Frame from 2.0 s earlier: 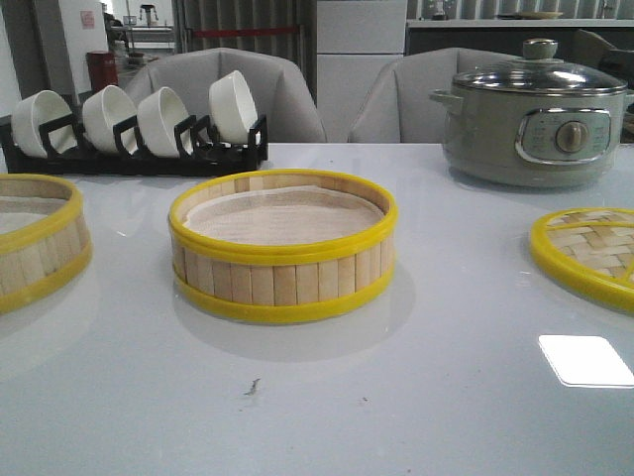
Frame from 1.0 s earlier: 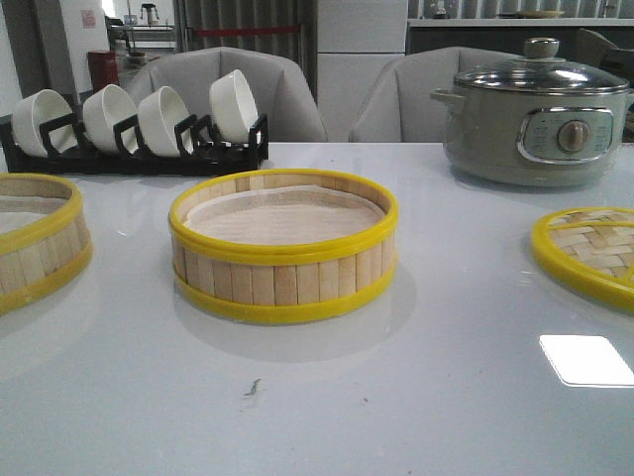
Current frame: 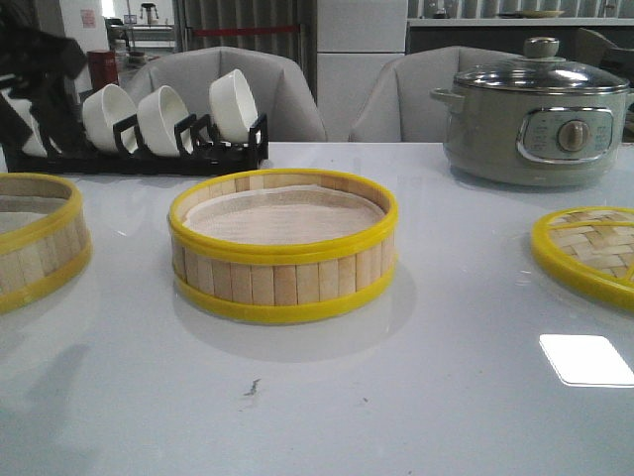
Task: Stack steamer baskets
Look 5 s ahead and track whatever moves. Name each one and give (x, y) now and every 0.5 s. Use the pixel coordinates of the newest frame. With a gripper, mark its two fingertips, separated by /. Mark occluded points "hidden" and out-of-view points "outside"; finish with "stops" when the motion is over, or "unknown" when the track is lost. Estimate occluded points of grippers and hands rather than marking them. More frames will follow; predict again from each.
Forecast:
bamboo steamer basket with yellow rims: (38, 241) (54, 222) (83, 188) (113, 153) (263, 184) (281, 187) stops
left gripper: (21, 143)/(69, 150) (67, 168)/(112, 173) (122, 144)/(155, 149) (177, 120)/(198, 125) (347, 171)/(367, 177) (365, 181)/(386, 189) (349, 152)/(396, 168) outside outside outside outside

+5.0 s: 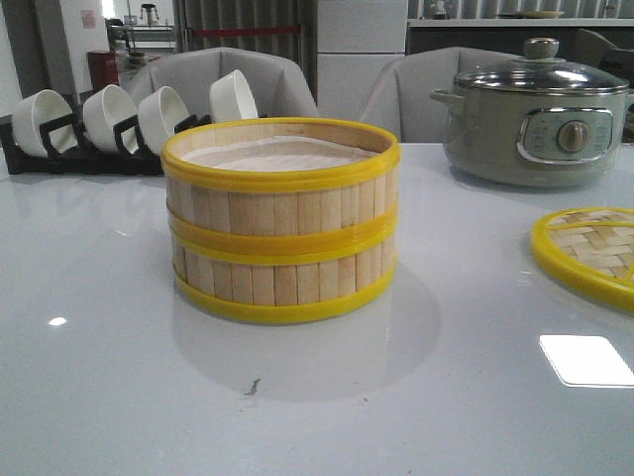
right gripper: outside outside outside outside outside (618, 157)/(632, 164) (631, 169)/(632, 175) outside outside (632, 207)/(632, 212) (632, 209)/(632, 214)

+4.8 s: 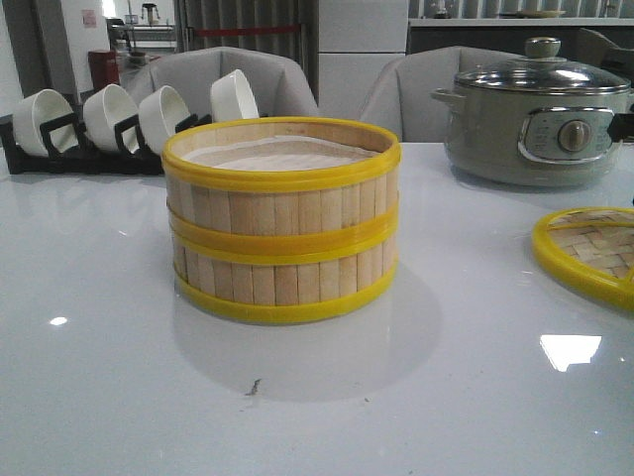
woven steamer lid with yellow rim: (591, 255) (590, 255) (589, 255) (581, 252) (507, 119) (434, 100) (364, 116) (295, 133) (282, 136) stops
right gripper: (632, 207)/(632, 212) (630, 212)/(632, 217) (631, 223)/(632, 225) (617, 220)/(632, 222) (507, 79)/(536, 81) (424, 60)/(455, 60) (354, 78)/(384, 78) (284, 97)/(313, 96) (271, 100)/(300, 99) stops

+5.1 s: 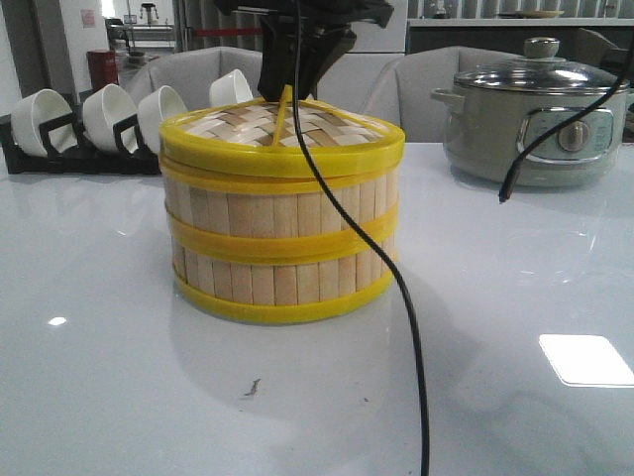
right gripper: (271, 101)/(300, 100) (267, 86)/(306, 85) (265, 76)/(310, 75) outside outside outside outside outside outside outside outside

